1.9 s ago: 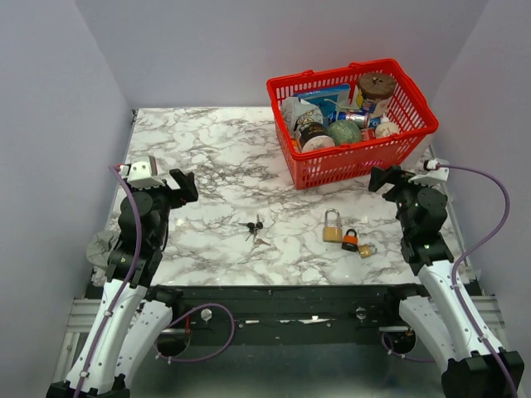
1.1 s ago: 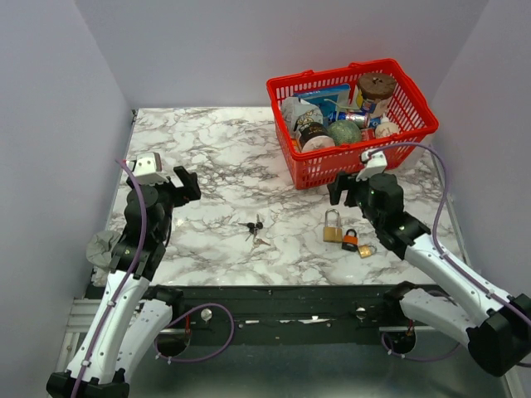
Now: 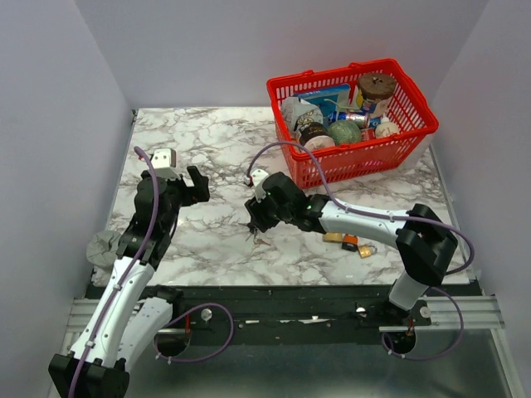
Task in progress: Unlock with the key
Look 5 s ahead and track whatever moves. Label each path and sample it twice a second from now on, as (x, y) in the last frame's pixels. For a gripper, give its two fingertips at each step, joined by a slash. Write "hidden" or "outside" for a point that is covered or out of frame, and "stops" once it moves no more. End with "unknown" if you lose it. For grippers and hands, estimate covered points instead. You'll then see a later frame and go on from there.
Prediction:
small silver keys: (261, 243) (261, 243) hidden hidden (259, 244) (259, 244) (259, 244) (259, 244) hidden (260, 235) (262, 210)
robot's left gripper: (177, 179)/(206, 177) (182, 181)/(209, 179) (182, 181)/(210, 179) (183, 181)/(210, 180) (183, 181)/(211, 180) (185, 181)/(213, 180) (186, 181)/(213, 181) (186, 181)/(213, 181) (186, 181)/(213, 181) (187, 181)/(214, 181) (231, 181)/(249, 192)
robot's right gripper: (251, 223)/(261, 212) (251, 240)/(260, 230) (250, 244)/(259, 236) (251, 244)/(259, 236) (254, 241)/(256, 238) (257, 240)/(261, 236) (257, 242)/(265, 235) (256, 246)/(265, 240) (256, 242)/(262, 237) (263, 236)/(263, 236) (260, 204)/(260, 204)

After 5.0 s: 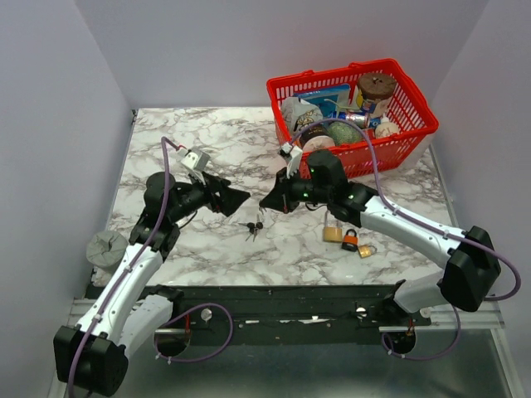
robot's left gripper: (232, 181)/(249, 192) (258, 192)/(268, 208) (261, 203)/(269, 215) (264, 208)/(266, 209) (264, 207)/(264, 207) (260, 201)/(269, 212) (264, 200)/(270, 207) (268, 204)/(268, 204) (266, 204)/(275, 217) (269, 199)/(278, 210) (275, 204)/(275, 204)
robot's right gripper: (260, 204)/(260, 204) (258, 195)/(258, 195) (262, 194)/(262, 194) (262, 194)/(262, 194) (263, 196)/(263, 196) stops

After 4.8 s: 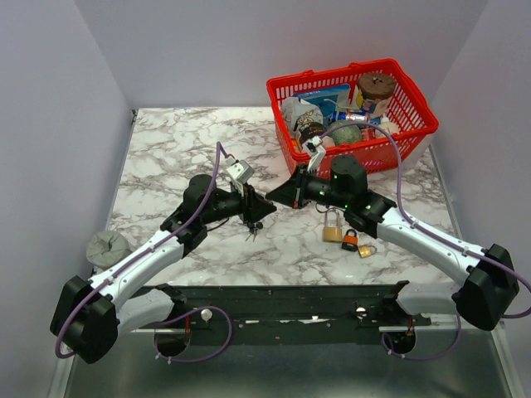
small silver keys: (269, 201) (267, 206) (268, 218) (269, 226) (270, 230) (268, 229) (265, 219) (265, 218) (265, 217) (265, 218) (269, 222)
robot's left gripper: (274, 203)/(277, 206) (273, 208)/(273, 208) (273, 228)/(273, 228) (274, 238)/(274, 238) (275, 240)/(275, 240) (273, 237)/(276, 244) (257, 219)/(267, 233) (264, 220)/(269, 225) (268, 222)/(272, 227) (273, 227)/(273, 227) (270, 234)/(270, 234)
robot's right gripper: (267, 196)/(267, 196) (268, 197)/(268, 197) (278, 208)/(287, 198) (273, 227)/(276, 217) (269, 233)/(270, 228) (267, 229)/(267, 229) (268, 215)/(268, 215) (268, 216)/(268, 216) (267, 215)/(267, 215) (268, 214)/(268, 214) (272, 219)/(272, 219)

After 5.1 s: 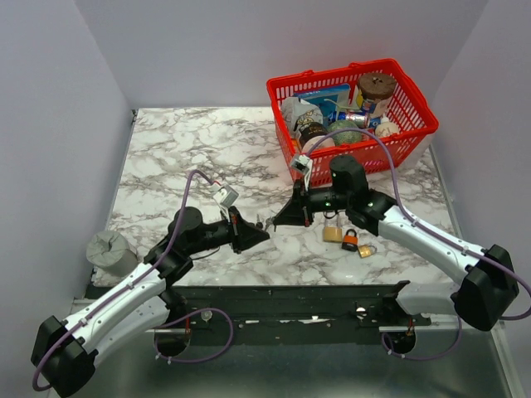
small silver keys: (270, 224) (272, 237) (273, 243) (272, 243) (272, 241) (270, 226) (272, 212) (274, 209) (275, 210) (275, 210) (278, 228)
robot's left gripper: (270, 235)/(270, 235) (270, 246)/(270, 246) (271, 252)/(271, 252) (272, 253)/(272, 253) (270, 252)/(271, 253) (255, 215)/(268, 229) (260, 201)/(268, 208) (265, 199)/(270, 205) (268, 200)/(270, 202) (269, 201)/(269, 201) (276, 215)/(276, 215)
robot's right gripper: (274, 220)/(274, 220) (278, 229)/(281, 217) (272, 238)/(273, 231) (271, 239)/(271, 236) (271, 238)/(271, 238) (271, 220)/(271, 220) (276, 202)/(276, 202) (275, 200)/(275, 200) (275, 200)/(275, 200) (277, 201)/(277, 200) (276, 216)/(280, 203)

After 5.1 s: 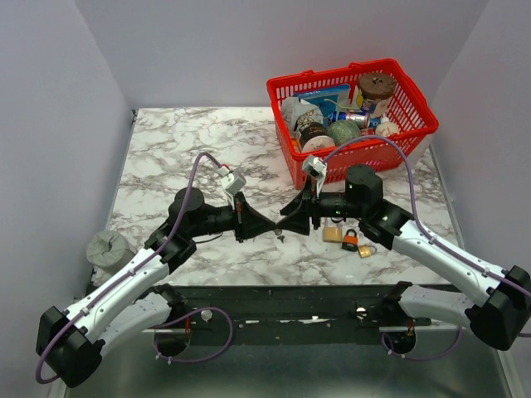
small silver keys: (279, 233) (272, 250) (271, 254) (268, 253) (270, 238) (295, 205) (343, 180) (366, 178) stops
robot's left gripper: (276, 224)/(276, 224) (272, 242)/(272, 242) (270, 243)/(270, 243) (269, 242)/(269, 242) (257, 223)/(270, 240) (260, 218)/(281, 226) (304, 219)/(326, 224) (315, 230)/(337, 235) (323, 229)/(344, 234) (321, 231)/(337, 237) (297, 235)/(314, 239)
robot's right gripper: (277, 225)/(280, 213) (275, 245)/(275, 239) (271, 251)/(270, 248) (269, 251)/(269, 251) (266, 240)/(266, 240) (305, 199)/(305, 199) (344, 182)/(344, 182) (365, 182)/(365, 182) stops

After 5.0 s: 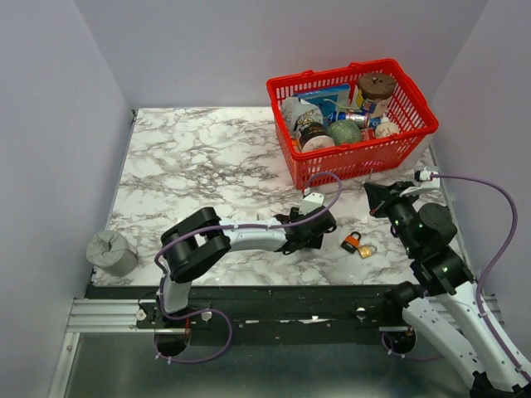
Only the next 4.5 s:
small silver keys: (368, 177) (367, 178) (367, 178) (366, 179) (336, 194) (306, 208) (270, 219) (254, 214) (250, 216) (250, 216)
large brass padlock: hidden hidden hidden hidden hidden (257, 192) (244, 184) stops
robot's left gripper: (297, 235)/(314, 239) (290, 236)/(308, 241) (286, 237)/(306, 243) (288, 239)/(303, 243) (273, 233)/(289, 236) (248, 200)/(264, 198) (239, 193)/(253, 189) stops
robot's right gripper: (367, 182)/(367, 182) (366, 183)/(366, 183) (366, 183)/(366, 183) (365, 185)/(365, 185) (338, 194)/(338, 194) (306, 214)/(306, 214) (272, 221)/(272, 221) (255, 220)/(255, 220) (250, 219)/(250, 219) (252, 217)/(252, 217)

